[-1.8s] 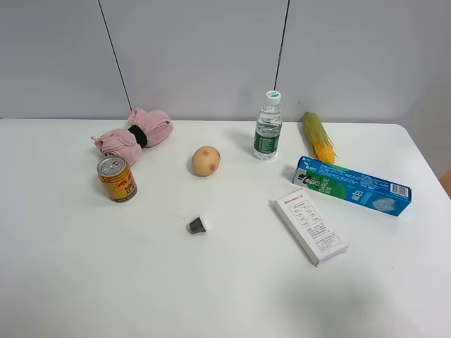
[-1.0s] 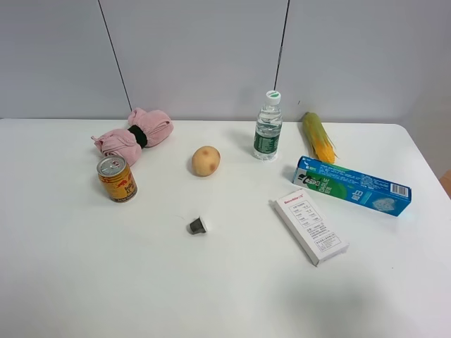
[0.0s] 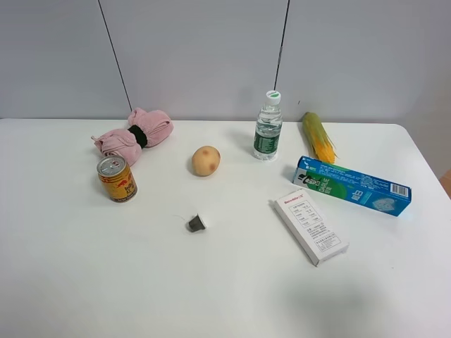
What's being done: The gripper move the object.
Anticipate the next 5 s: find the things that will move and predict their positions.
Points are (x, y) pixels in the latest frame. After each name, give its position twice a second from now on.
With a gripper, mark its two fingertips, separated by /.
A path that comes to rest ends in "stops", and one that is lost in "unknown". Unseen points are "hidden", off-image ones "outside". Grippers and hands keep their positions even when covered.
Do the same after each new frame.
rolled pink towel with black band: (134, 137) (134, 137) (134, 137) (134, 137) (134, 137) (134, 137) (135, 138) (133, 128) (126, 105) (120, 94) (146, 103)
black robot gripper: outside (33, 135)/(36, 123) (91, 122)/(96, 113) (115, 113)/(120, 106) (124, 132)/(130, 125) (141, 145)/(143, 136) (141, 148)/(144, 140) (138, 141)/(142, 131) (131, 118)/(135, 108) (129, 108)/(133, 98) (156, 117)/(160, 107)

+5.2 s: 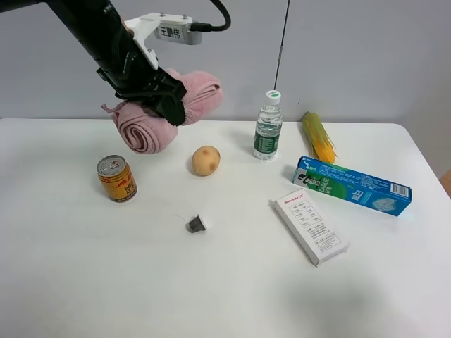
rolled pink towel with black band: (167, 111) (212, 148) (232, 177) (236, 192) (236, 197) (234, 201) (233, 207) stops
small dark coffee capsule: (197, 225) (197, 225) (197, 225) (197, 225) (195, 226) (193, 227) (182, 230) (175, 234) stops
black robot gripper: (175, 125)/(180, 115) (218, 164)/(223, 154) (236, 191)/(241, 182) (239, 206)/(245, 196) (239, 211)/(245, 201) (239, 214)/(245, 204) (240, 219)/(246, 208) (248, 205)/(255, 196) (229, 167)/(236, 159) (168, 125)/(174, 116) (72, 136)/(77, 125)

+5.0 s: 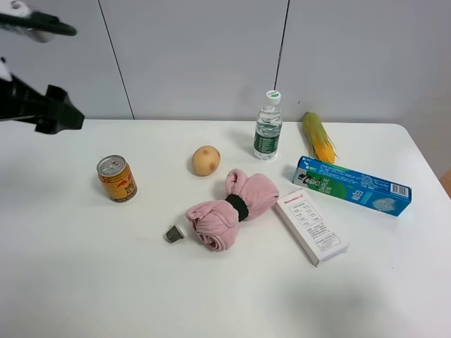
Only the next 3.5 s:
black robot gripper: (79, 129)/(84, 118) (1, 215)/(4, 201) outside outside outside outside outside outside

